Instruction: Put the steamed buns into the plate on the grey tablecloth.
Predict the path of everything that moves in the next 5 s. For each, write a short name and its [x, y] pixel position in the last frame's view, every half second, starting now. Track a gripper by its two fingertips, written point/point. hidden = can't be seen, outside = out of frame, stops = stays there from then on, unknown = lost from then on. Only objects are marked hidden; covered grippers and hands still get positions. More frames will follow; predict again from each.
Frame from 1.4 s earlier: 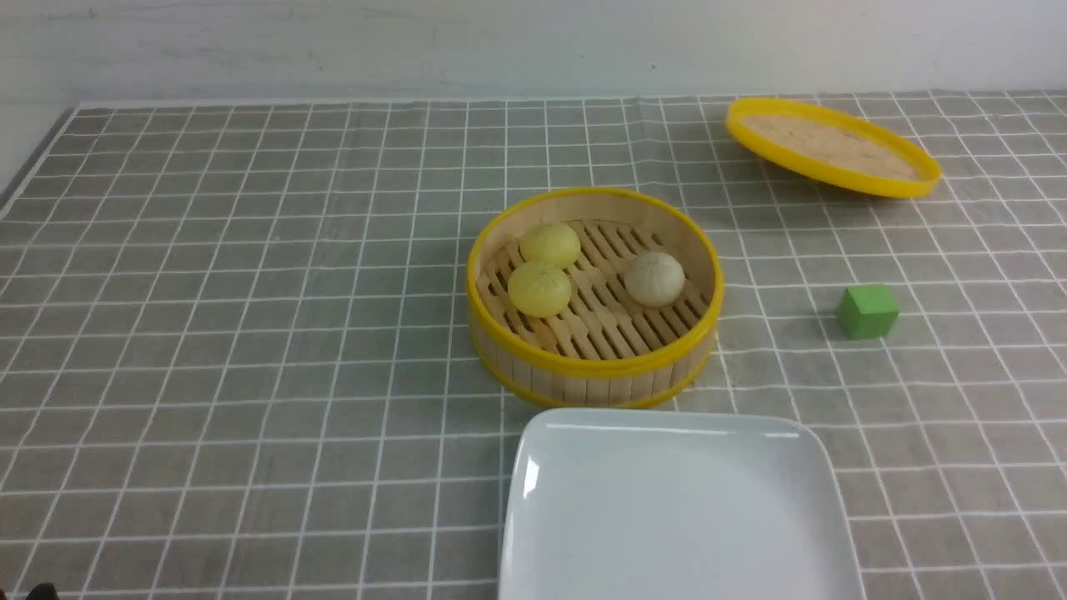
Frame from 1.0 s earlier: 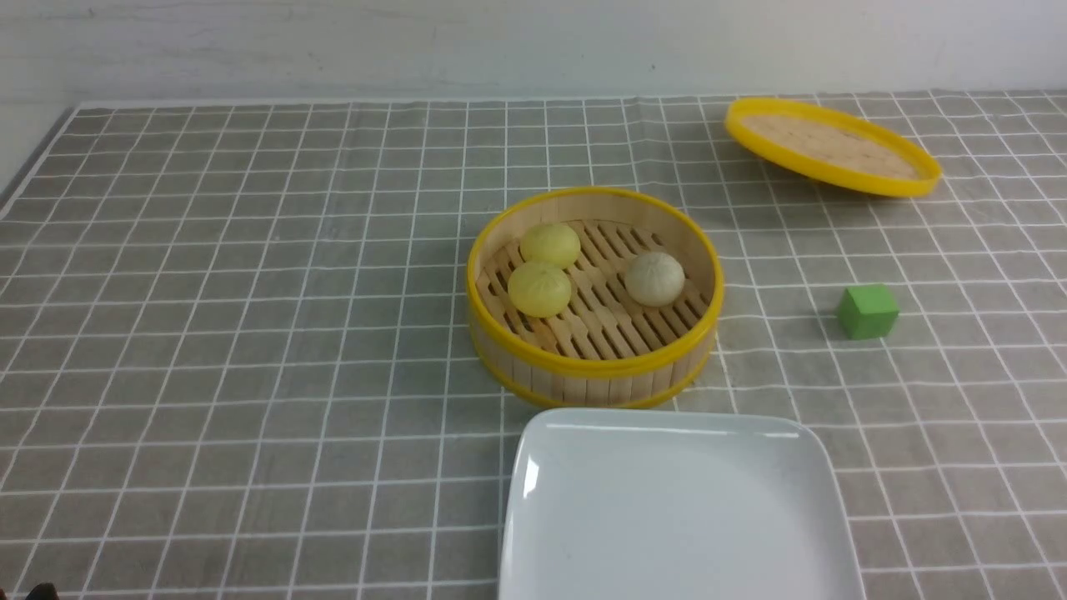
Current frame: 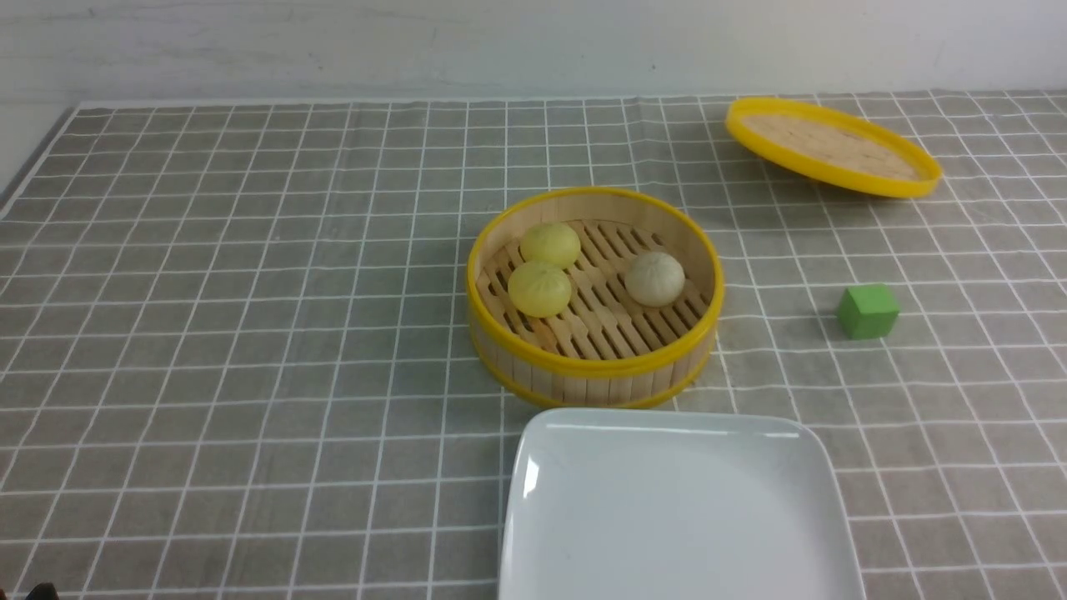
white steamed bun: [654, 278] [654, 278] [654, 278] [654, 278] [654, 278] [654, 278] [666, 261] [755, 349] [748, 496] [750, 523] [752, 522]
robot's left gripper: outside outside/[108, 586] [108, 569]/[108, 543] [173, 567]/[173, 566] [222, 534]/[222, 534] [220, 532]/[224, 530] [216, 530]/[224, 527] [206, 524]/[217, 519] [202, 457]/[216, 451] [236, 395]/[276, 377] [517, 299]/[557, 295]
robot's right gripper: outside outside outside [1000, 484]/[1001, 484] [746, 320]/[750, 320] [664, 236]/[694, 231] [658, 261]/[662, 260] [756, 240]/[760, 239] [734, 505]/[760, 498] [902, 395]/[903, 395] outside

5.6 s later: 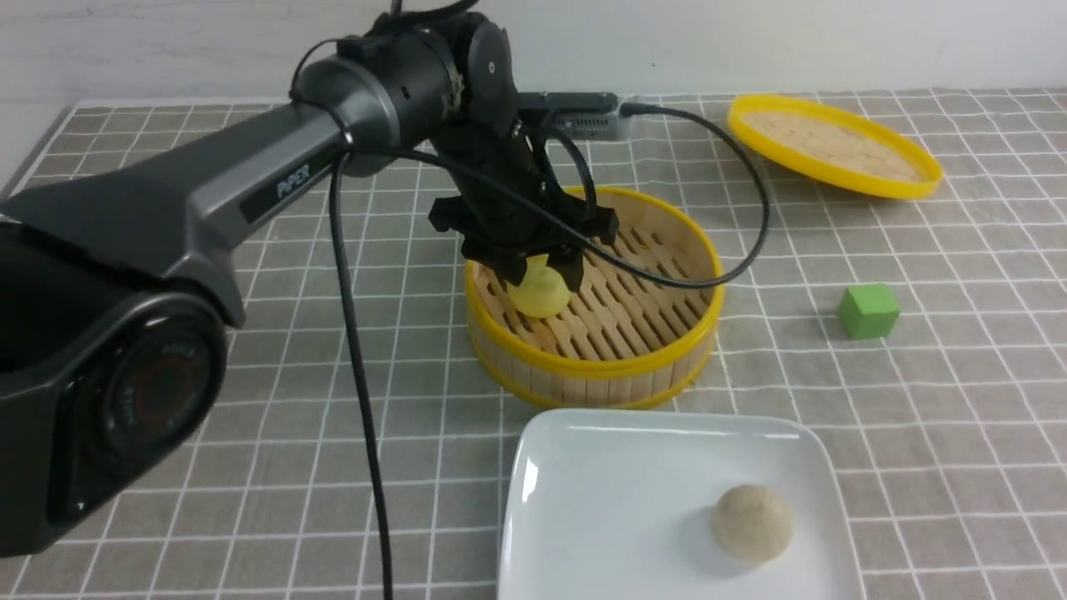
yellow steamed bun: [539, 288] [560, 356] [581, 424] [597, 490] [606, 510] [615, 530] [615, 530] [615, 530] [615, 530] hidden [615, 530]
yellow steamed bun: [550, 247] [550, 247] [550, 247] [550, 247] [550, 247] [550, 247] [524, 180] [456, 288] [557, 553] hidden hidden
robot's left gripper: [531, 276]/[582, 281] [520, 276]/[523, 277] [461, 343]/[465, 343] [584, 477]/[609, 485] [567, 286]/[634, 285] [532, 226]/[585, 224] [547, 244]/[550, 244] [435, 187]/[439, 187] outside outside [597, 500]/[662, 527]

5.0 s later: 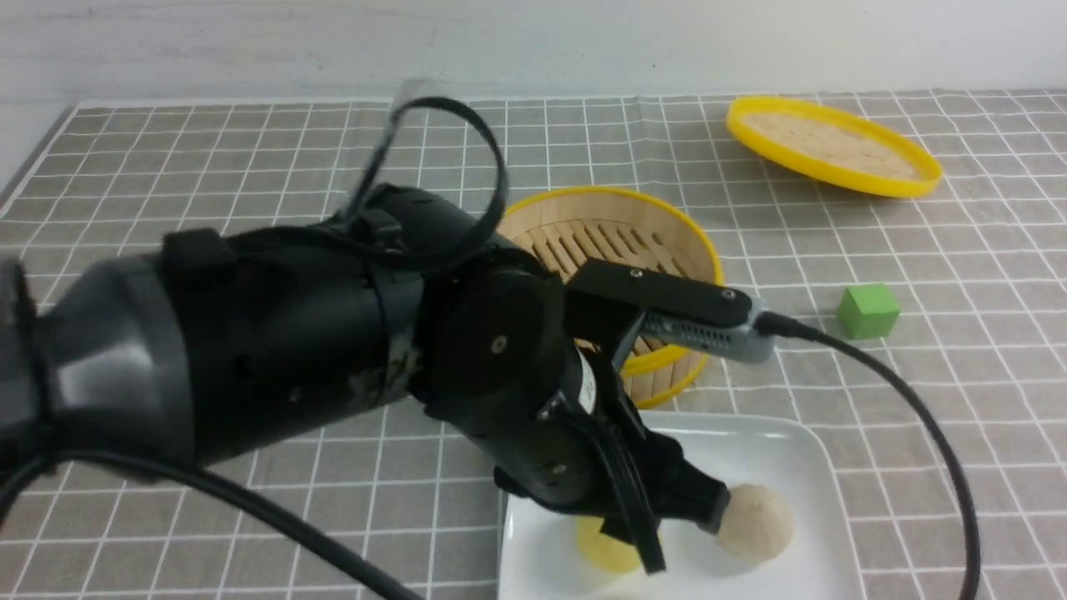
robot's left gripper: [597, 500]/[662, 527] [597, 479]/[600, 479] [590, 474]/[591, 474] [559, 451]/[560, 451] [278, 287]/[281, 288] [74, 425]/[77, 426] [99, 474]/[102, 474] outside [59, 520]/[63, 520] [110, 453]/[115, 452] [109, 508]/[117, 509]

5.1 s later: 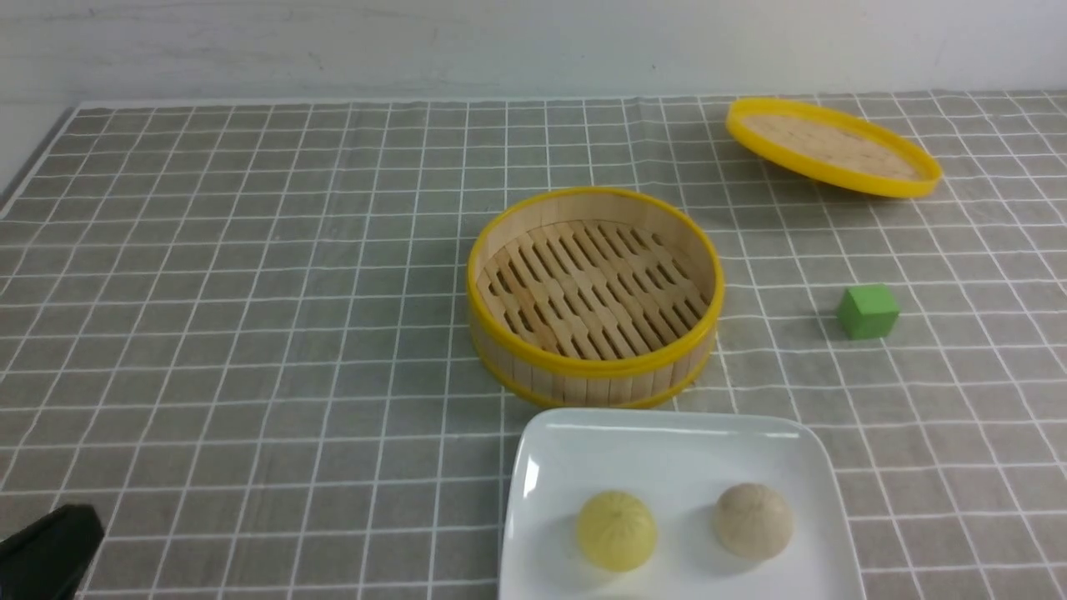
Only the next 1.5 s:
robot's left gripper: [89, 522]/[98, 522] outside/[35, 598] outside outside

